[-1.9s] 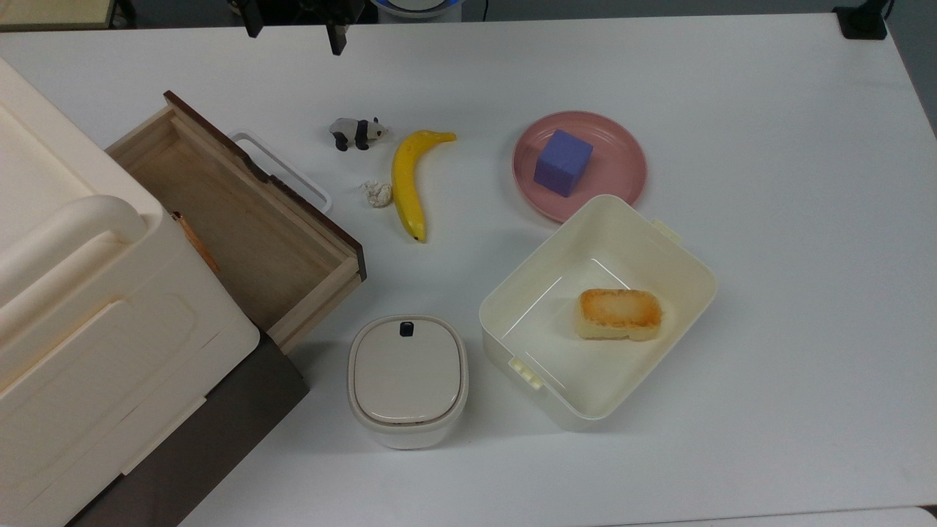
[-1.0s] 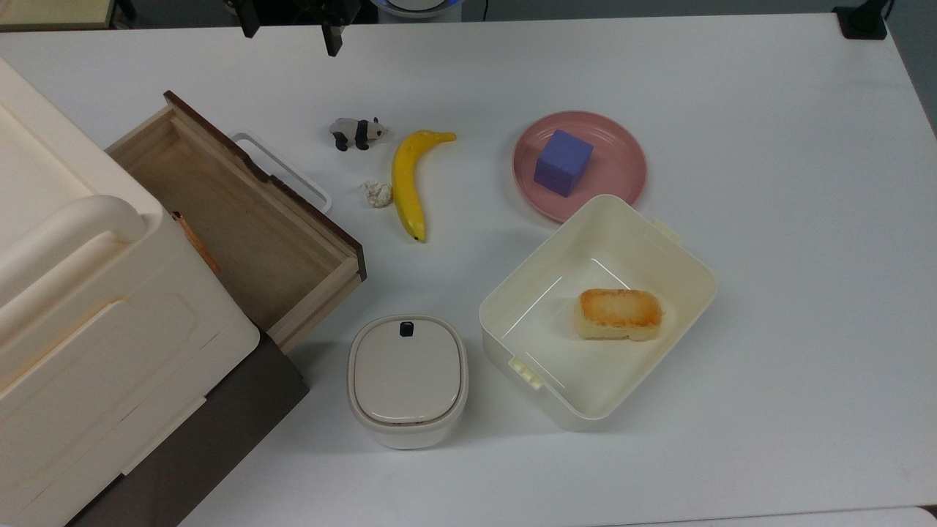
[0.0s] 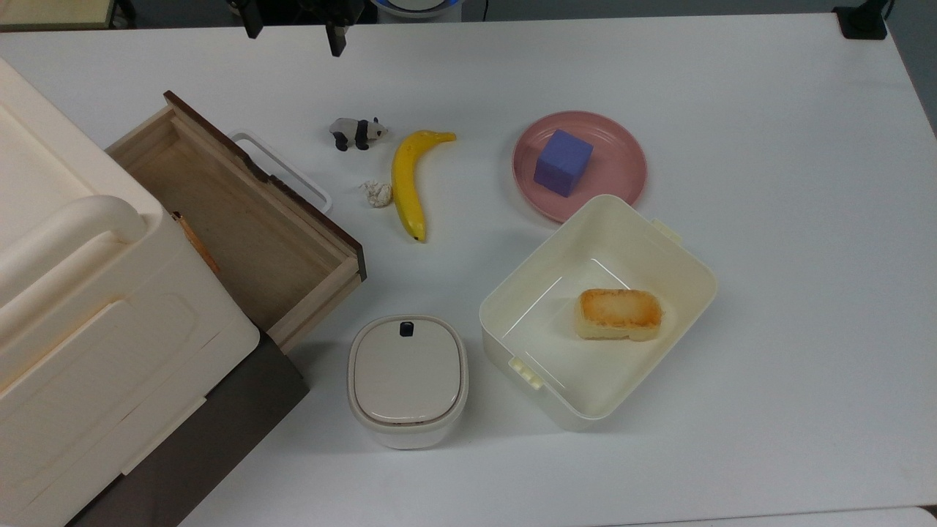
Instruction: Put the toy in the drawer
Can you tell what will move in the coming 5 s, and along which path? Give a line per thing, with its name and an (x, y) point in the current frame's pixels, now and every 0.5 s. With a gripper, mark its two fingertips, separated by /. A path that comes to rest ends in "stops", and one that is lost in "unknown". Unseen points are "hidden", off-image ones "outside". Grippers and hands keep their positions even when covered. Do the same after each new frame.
gripper: (259, 36)/(332, 52) (267, 44)/(346, 43) (335, 12)/(398, 44) (358, 45)/(407, 89) (356, 69)/(389, 122) (333, 102)/(352, 157) (356, 130)/(371, 182) (360, 119)/(376, 171) (343, 73)/(363, 126) (351, 79)/(372, 131) (358, 99)/(379, 148)

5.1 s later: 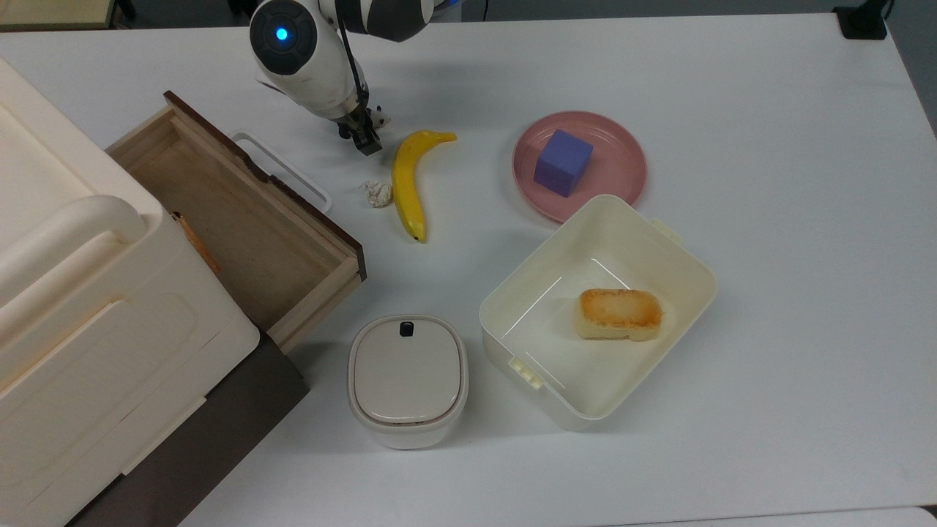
black and white toy panda: (362, 122) (353, 133) (338, 126) (302, 69) (226, 37) (172, 74) (182, 145) (231, 203) stops
gripper: (359, 103)/(378, 148) (363, 130)/(372, 152) (345, 126)/(356, 147) (327, 63)/(348, 76) (236, 37)/(242, 51) (173, 74)/(164, 88) (190, 140)/(181, 159) (190, 119)/(169, 160) (184, 80)/(187, 125) (200, 37)/(262, 60) (218, 27)/(297, 34)

